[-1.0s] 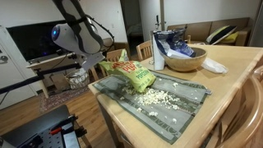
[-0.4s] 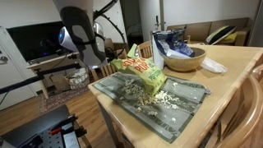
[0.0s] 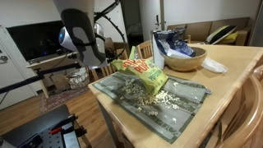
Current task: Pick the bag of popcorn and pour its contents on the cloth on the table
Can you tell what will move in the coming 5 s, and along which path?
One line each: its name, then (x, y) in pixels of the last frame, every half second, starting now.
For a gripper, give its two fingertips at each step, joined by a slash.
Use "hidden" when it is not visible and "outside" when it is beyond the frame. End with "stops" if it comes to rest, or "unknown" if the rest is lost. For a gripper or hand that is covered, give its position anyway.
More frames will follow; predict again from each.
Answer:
green popcorn bag: (145, 73) (139, 70) (133, 65) (133, 62) (133, 60) (130, 52) (131, 41) (137, 31) (142, 22) (142, 23) (149, 17)
gripper: (116, 59)/(116, 59) (113, 57)/(112, 57) (112, 45)/(112, 45) (117, 36)/(117, 36) (117, 37)/(117, 37) (119, 27)/(119, 27) (122, 16)/(122, 16) (124, 4)/(124, 4) outside outside outside

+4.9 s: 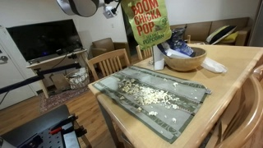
green popcorn bag: (147, 17) (164, 15) (168, 15) (171, 16) (174, 17) (177, 17) (179, 18) (183, 24) (193, 42) (208, 64) (212, 81)
gripper: outside outside outside outside outside outside outside outside outside outside/(160, 0) outside

